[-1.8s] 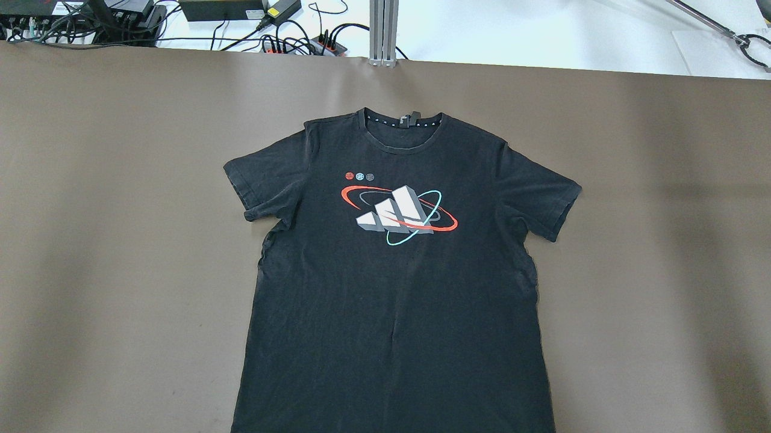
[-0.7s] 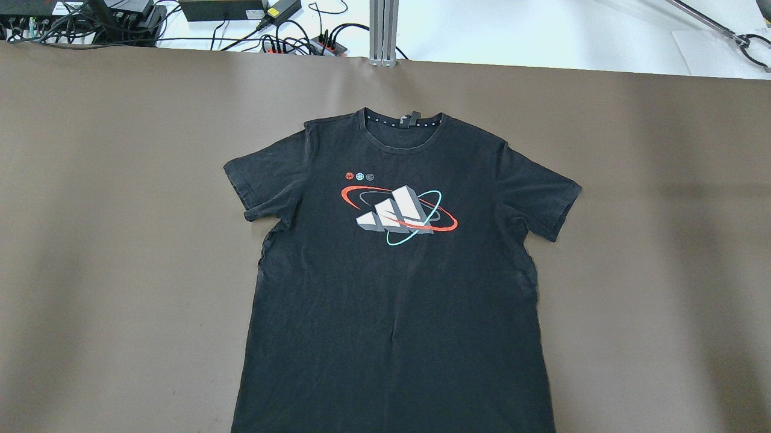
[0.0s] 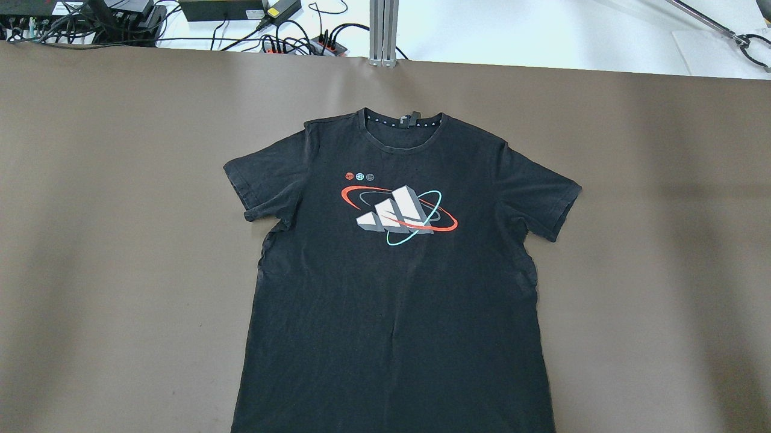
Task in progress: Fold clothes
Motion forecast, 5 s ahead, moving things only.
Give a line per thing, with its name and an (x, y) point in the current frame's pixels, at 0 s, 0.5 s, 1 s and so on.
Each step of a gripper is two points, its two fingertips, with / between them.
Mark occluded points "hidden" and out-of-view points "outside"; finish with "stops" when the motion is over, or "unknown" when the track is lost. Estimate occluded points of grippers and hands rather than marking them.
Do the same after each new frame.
robot's right gripper: outside (718, 168)/(769, 157) (609, 161)/(652, 154) (575, 165)/(610, 167) (570, 171)/(602, 173) (565, 181)/(592, 182) (567, 184)/(590, 185) (578, 182)/(578, 182) (587, 181)/(587, 181) (582, 185)/(582, 185) (518, 177)/(519, 178)

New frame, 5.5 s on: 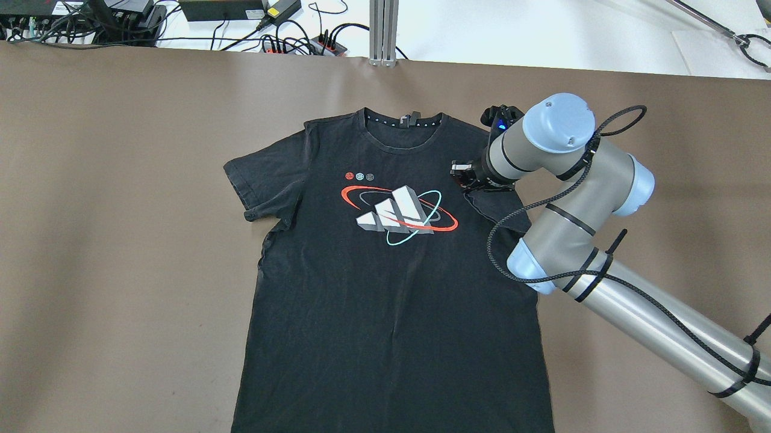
robot's left gripper: outside outside outside outside (36, 124)/(86, 128) (98, 118)/(144, 119) (111, 110)/(157, 111) (140, 107)/(183, 109) (188, 139)/(218, 138) (206, 153)/(229, 152) (217, 162)/(235, 161)
robot's right gripper: (464, 190)/(464, 190) (454, 177)/(455, 177) (452, 172)/(456, 173) (453, 176)/(485, 184) (467, 190)/(505, 198) (453, 224)/(490, 231) (471, 240)/(508, 246) (477, 246)/(518, 252) (483, 238)/(524, 245) stops

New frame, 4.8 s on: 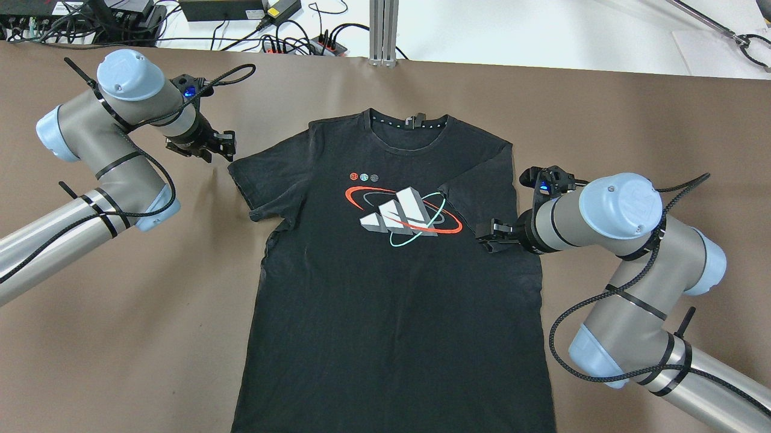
robot's left gripper: (212, 159)/(232, 158) (222, 165)/(239, 165) (236, 165)/(239, 165) (259, 153)/(259, 153) (301, 147)/(301, 147) (321, 158)/(322, 158) (341, 162)/(341, 162) (347, 162)/(348, 161) (336, 166)/(359, 157) (303, 249)/(344, 231) (279, 306)/(323, 287)
robot's right gripper: (483, 240)/(524, 246) (483, 240)/(524, 247) (482, 240)/(523, 247) (482, 240)/(523, 247) (482, 240)/(523, 247) (482, 240)/(523, 247) (483, 240)/(524, 247) (483, 241)/(524, 247) (481, 239)/(522, 247) (482, 245)/(523, 258) (499, 298)/(540, 320)

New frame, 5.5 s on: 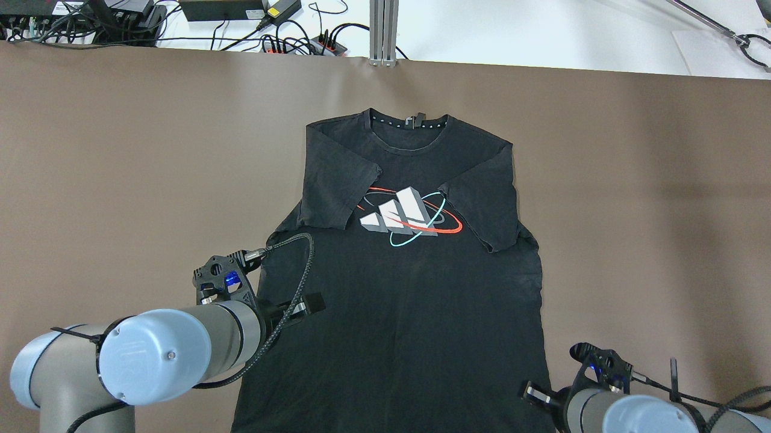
robot's left gripper: (269, 323)/(315, 304) (269, 325)/(314, 306) (269, 322)/(315, 303) (270, 320)/(316, 302) (269, 321)/(314, 303) (242, 335)/(287, 317) (227, 409)/(259, 395) outside outside outside outside
robot's right gripper: (528, 391)/(566, 411) outside outside outside outside outside stops

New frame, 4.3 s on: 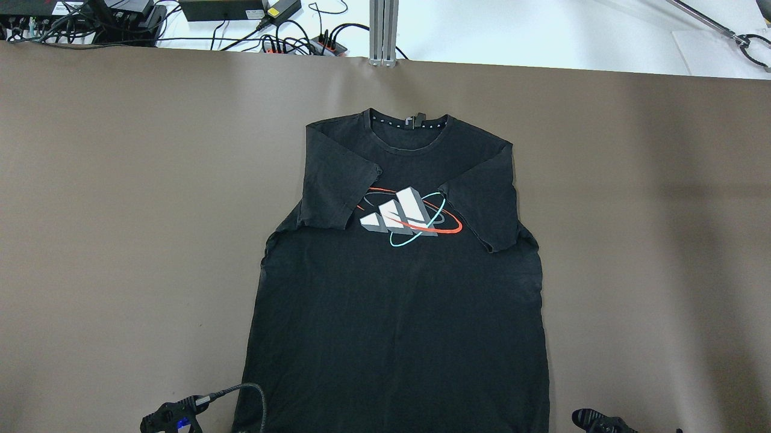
black printed T-shirt: (400, 285) (400, 285) (400, 285) (400, 286) (399, 287) (400, 278) (400, 249) (401, 229) (402, 209) (407, 201) (408, 198)
robot's left gripper: outside outside outside outside (223, 422)/(224, 422) (230, 348)/(230, 347) (244, 248)/(245, 247) (243, 179)/(243, 179) (263, 140)/(264, 140) (279, 122)/(280, 121) (269, 121)/(284, 112)
robot's right gripper: outside outside outside outside outside (565, 419)/(565, 420) (565, 308)/(565, 308) (572, 225)/(573, 225) (565, 177)/(565, 177) (551, 148)/(551, 148) (532, 132)/(544, 135)

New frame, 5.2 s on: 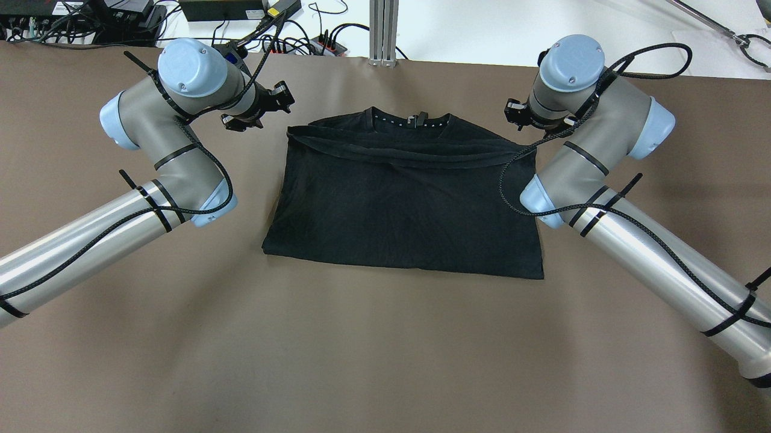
black printed T-shirt: (407, 198) (407, 198) (407, 198) (407, 199) (407, 199) (412, 206) (435, 237) (451, 306) (451, 318) (451, 326) (451, 326)
robot's left gripper: (266, 121)/(284, 111) (260, 126)/(293, 108) (262, 124)/(296, 105) (270, 129)/(303, 110) (275, 132)/(309, 113) (280, 136)/(313, 117) (281, 137)/(315, 117) (287, 144)/(321, 123) (283, 163)/(317, 142) (282, 222)/(316, 201) (274, 274)/(307, 255)
robot's right gripper: (523, 128)/(545, 134) (514, 165)/(552, 180) (528, 233)/(559, 246) (536, 263)/(556, 271) (532, 271)/(546, 277) (542, 277)/(544, 278) (553, 334)/(554, 335) outside outside (496, 413)/(545, 427) (497, 355)/(543, 371)

